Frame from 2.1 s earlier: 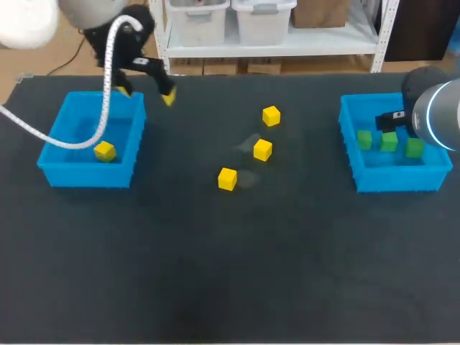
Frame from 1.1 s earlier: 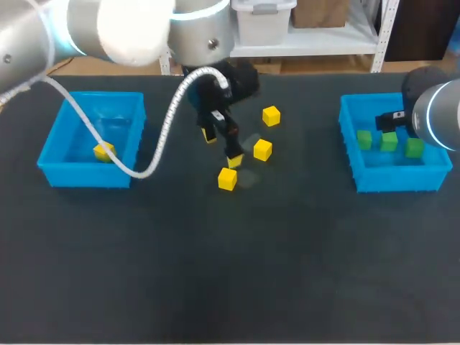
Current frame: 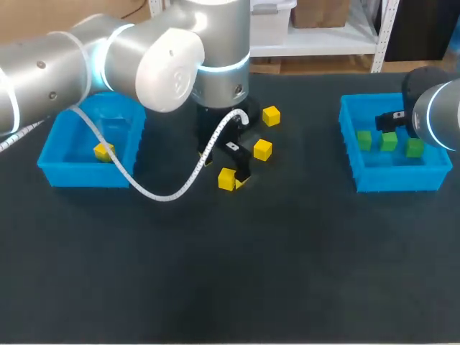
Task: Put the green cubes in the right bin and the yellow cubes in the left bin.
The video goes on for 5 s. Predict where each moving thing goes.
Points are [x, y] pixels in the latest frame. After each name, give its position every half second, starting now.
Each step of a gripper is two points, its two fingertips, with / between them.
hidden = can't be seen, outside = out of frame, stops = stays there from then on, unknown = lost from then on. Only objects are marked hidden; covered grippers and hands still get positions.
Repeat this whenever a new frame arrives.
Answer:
yellow cube: [227, 179] [227, 179] [207, 142] [145, 99] [121, 101] [131, 119] stops
yellow cube: [262, 149] [262, 149] [262, 149] [262, 149] [262, 149] [262, 149] [262, 149] [262, 149] [262, 149] [260, 141] [253, 118]
robot's left gripper: [208, 164]/[236, 185] [219, 180]/[237, 194] [212, 145]/[222, 152] [138, 92]/[151, 98] [90, 102]/[107, 107] [144, 88]/[180, 100] [236, 118]/[262, 139] [243, 143]/[268, 165] [242, 144]/[270, 163] [252, 148]/[270, 160] [249, 130]/[259, 136]

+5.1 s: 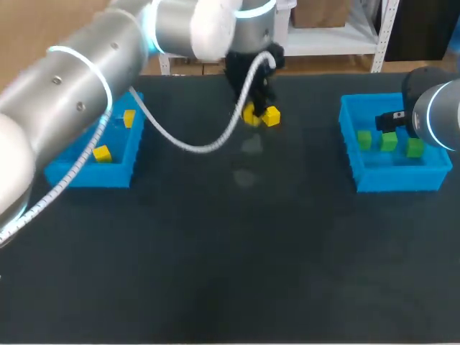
yellow cube: [252, 114] [181, 87] [134, 82] [121, 112] [108, 142] hidden hidden hidden hidden hidden hidden
yellow cube: [271, 116] [271, 116] [271, 116] [271, 116] [271, 116] [271, 116] [271, 116] [272, 113] [274, 112] [279, 113] [283, 112]
robot's left gripper: [244, 115]/[254, 121] [181, 70]/[194, 75] [101, 87]/[116, 89] [108, 77]/[139, 82] [213, 61]/[244, 75] [256, 85]/[279, 105] [264, 102]/[286, 122] [265, 111]/[286, 131] [264, 113]/[287, 134] [269, 121]/[280, 127] [275, 124]/[279, 127]

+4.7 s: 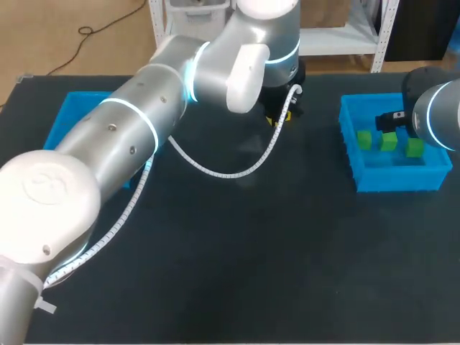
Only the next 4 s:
yellow cube: [282, 113] [283, 112] [283, 111] [283, 111] [283, 111] [285, 111] [291, 112] [261, 95] [174, 67]
robot's left gripper: [273, 124]/[276, 125] [275, 118]/[289, 125] [266, 111]/[299, 122] [268, 118]/[304, 121] [267, 121]/[303, 120] [276, 117]/[300, 115] [287, 115]/[300, 115] [257, 104]/[269, 104] [167, 60]/[180, 59]

